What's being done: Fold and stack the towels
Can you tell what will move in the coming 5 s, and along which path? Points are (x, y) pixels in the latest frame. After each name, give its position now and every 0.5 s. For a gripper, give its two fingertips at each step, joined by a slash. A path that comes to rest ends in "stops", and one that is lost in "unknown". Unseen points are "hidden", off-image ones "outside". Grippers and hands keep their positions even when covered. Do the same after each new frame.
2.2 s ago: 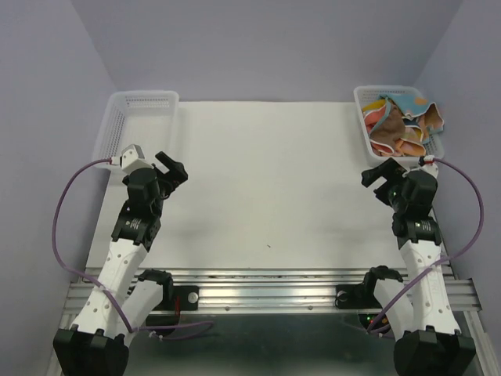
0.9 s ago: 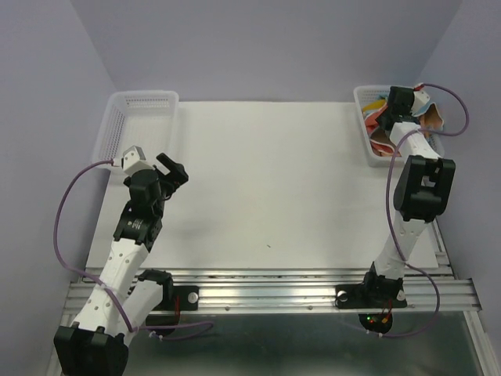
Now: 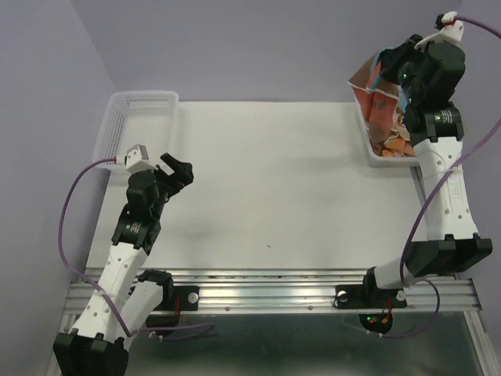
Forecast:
red and brown bear towel: (380, 96) (287, 110) (279, 153) (282, 169) (285, 183) (285, 183) (285, 183) (285, 183) (284, 183) (282, 182) (279, 182)
robot's left gripper: (169, 176)/(190, 164) (170, 172)/(190, 162) (162, 176)/(180, 165) (172, 177)/(190, 163) (199, 180)/(218, 170) (264, 224)/(287, 224) (274, 231)/(296, 231) (281, 230)/(297, 230) (289, 229)/(289, 229) (273, 232)/(273, 232) (274, 232)/(274, 232)
robot's right gripper: (383, 51)/(383, 51) (313, 44)/(313, 44) (308, 80)/(309, 80) (259, 114)/(259, 114) (255, 138)/(276, 140) (320, 185)/(343, 195) (333, 180)/(357, 193) (332, 185)/(356, 197) (333, 185)/(357, 197) (329, 194)/(352, 204) (324, 199)/(339, 204)

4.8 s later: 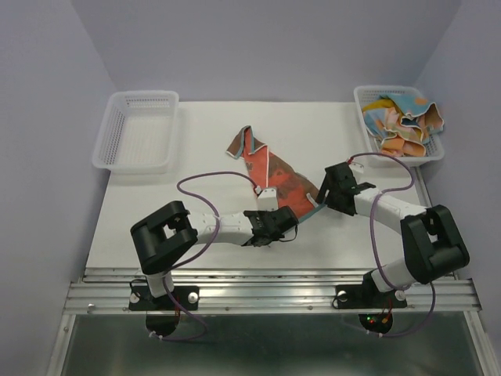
red and brown bear towel: (279, 182) (279, 181) (282, 178) (287, 179) (287, 190) (283, 193) (267, 201) (254, 189) (252, 192) (251, 196) (250, 200)
robot's left gripper: (274, 232)/(274, 232) (274, 232)/(274, 232) (269, 227)/(269, 227) (263, 155)/(263, 155) (240, 152)/(240, 152) (238, 167)/(238, 167) (234, 158)/(234, 158) (222, 130)/(222, 130) (226, 125)/(226, 125) (223, 153)/(223, 153) (216, 183)/(216, 183)
robot's right gripper: (323, 200)/(343, 208) (325, 195)/(330, 197) (325, 192)/(325, 192) (341, 128)/(341, 128) (348, 123)/(348, 123) (352, 145)/(352, 145) (326, 134)/(326, 134) (305, 122)/(305, 122) (296, 114)/(296, 114) (294, 150)/(294, 150) (287, 190)/(287, 190)

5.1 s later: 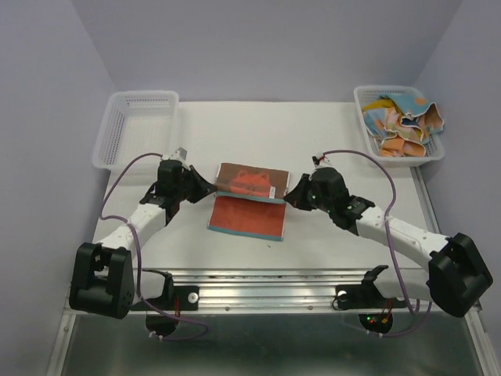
robot's left gripper: (215, 187)/(215, 187) (213, 207)/(213, 207) (212, 218)/(212, 218) (200, 224)/(217, 213) (208, 190)/(226, 181) (222, 179)/(231, 175) (223, 174)/(231, 171) (220, 172)/(230, 169) (229, 169)/(229, 169) (228, 169)/(228, 169) (226, 187)/(226, 187)
robot's right gripper: (286, 196)/(286, 196) (285, 219)/(285, 219) (284, 231)/(284, 231) (275, 241)/(290, 243) (278, 208)/(300, 213) (286, 192)/(299, 195) (287, 185)/(295, 187) (285, 180)/(291, 182) (289, 179)/(291, 180) (287, 179)/(287, 179) (285, 195)/(285, 195)

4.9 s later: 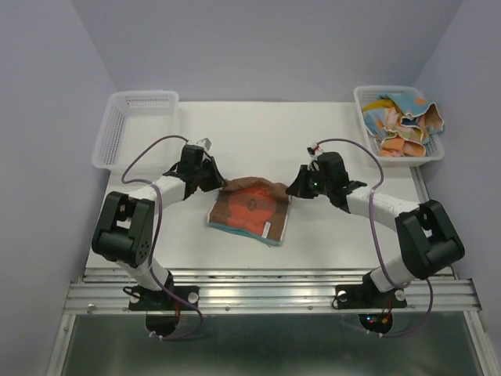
red and brown bear towel: (250, 210) (249, 217) (249, 220) (248, 222) (248, 222) (248, 222) (250, 223) (252, 214) (235, 183) (213, 165) (197, 173)
robot's left gripper: (226, 183)/(226, 183) (221, 192)/(221, 192) (216, 204)/(216, 204) (213, 216)/(215, 215) (200, 219)/(217, 208) (202, 221)/(221, 210) (214, 216)/(229, 209) (224, 212)/(224, 212) (216, 159)/(216, 159) (202, 135)/(202, 135) (185, 140)/(185, 140)
robot's right gripper: (285, 192)/(285, 192) (280, 210)/(280, 210) (282, 216)/(282, 216) (281, 232)/(282, 232) (277, 241)/(291, 238) (263, 224)/(277, 222) (263, 229)/(278, 229) (269, 220)/(285, 219) (282, 214)/(300, 214) (288, 212)/(309, 214) (298, 212)/(321, 216)

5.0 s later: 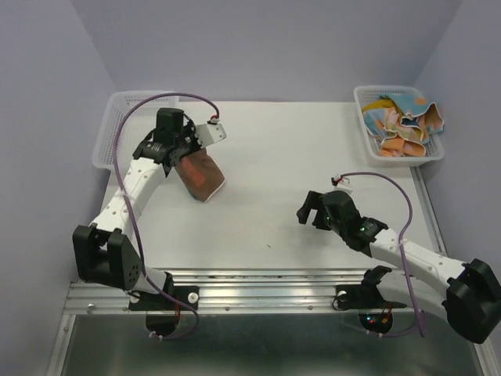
red and brown bear towel: (199, 173) (168, 173) (128, 164) (137, 149) (144, 144) (146, 139) stops
robot's left gripper: (187, 141)/(187, 141) (152, 142)/(152, 142) (122, 128)/(122, 128) (135, 112)/(135, 112) (144, 123)/(144, 123) (137, 105)/(150, 125) (169, 57)/(192, 76) (210, 108)/(234, 110) (205, 159)/(229, 156) (209, 171)/(232, 167) (205, 172)/(229, 167)
robot's right gripper: (298, 212)/(321, 216) (296, 209)/(320, 214) (296, 202)/(320, 207) (292, 197)/(316, 201) (288, 194)/(313, 198) (288, 192)/(312, 196) (296, 178)/(320, 185) (361, 128)/(386, 144) (381, 97)/(405, 107) (387, 103)/(411, 106) (396, 100)/(416, 102)

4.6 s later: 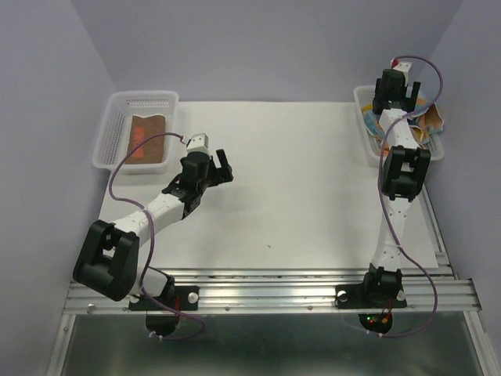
dark blue and yellow towel: (384, 111) (384, 111) (384, 111) (386, 106) (386, 111) (386, 129) (386, 132) (386, 132) (386, 131) (388, 123) (391, 113)
light blue and orange dotted towel: (404, 119) (404, 119) (403, 117) (394, 99) (387, 94) (389, 112) (389, 114) (389, 114) (389, 114) hidden hidden
robot's right gripper: (392, 101)/(415, 104) (397, 102)/(414, 103) (406, 105)/(406, 105) (404, 78)/(405, 79) (408, 73)/(408, 73) (391, 108)/(417, 114) (385, 85)/(414, 92) (369, 113)/(394, 119) (370, 127)/(379, 129) (387, 115)/(387, 115) (418, 84)/(419, 84)

